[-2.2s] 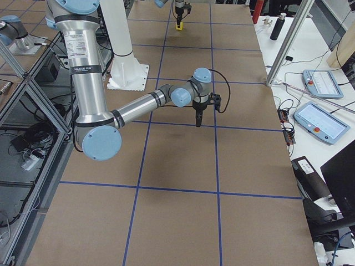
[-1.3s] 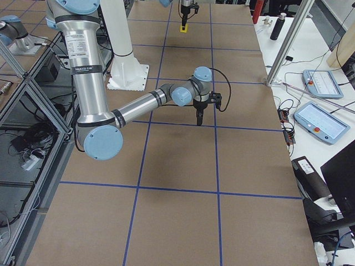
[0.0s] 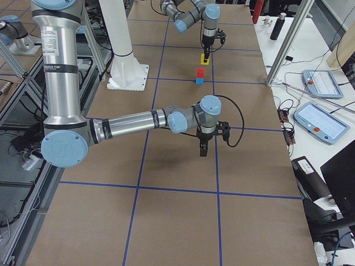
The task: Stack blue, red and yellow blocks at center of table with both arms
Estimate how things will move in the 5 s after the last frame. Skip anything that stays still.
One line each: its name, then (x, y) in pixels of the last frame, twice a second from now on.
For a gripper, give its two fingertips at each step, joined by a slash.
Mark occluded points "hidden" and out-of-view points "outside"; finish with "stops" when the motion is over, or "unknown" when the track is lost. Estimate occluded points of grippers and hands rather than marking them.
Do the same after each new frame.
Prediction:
yellow block: (205, 59) (203, 64) (202, 66) stops
robot's left gripper: (206, 56)/(206, 61) (206, 62)/(206, 67) (204, 64)/(203, 69) stops

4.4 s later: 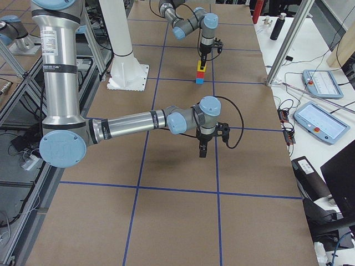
robot's left gripper: (203, 64)/(202, 69) (203, 64)/(202, 69) (203, 64)/(202, 69) (202, 64)/(202, 69) (202, 64)/(202, 69) (202, 65)/(201, 69) (202, 65)/(201, 70) (202, 63)/(202, 70) (202, 59)/(201, 67) (202, 38)/(200, 45) (204, 11)/(200, 17)

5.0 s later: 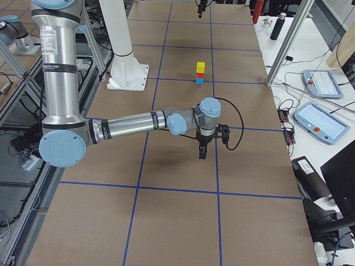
robot's left gripper: (204, 12)/(200, 18) outside/(204, 2) outside outside outside outside outside outside outside outside outside/(197, 0)
robot's right gripper: (201, 142)/(201, 158) (202, 141)/(202, 157) (205, 140)/(204, 157) (209, 143)/(208, 161) (206, 147)/(206, 165) (208, 148)/(210, 166) (208, 148)/(210, 166) (207, 149)/(209, 167) (207, 150)/(208, 168) (205, 152)/(206, 170) (202, 154)/(203, 173)

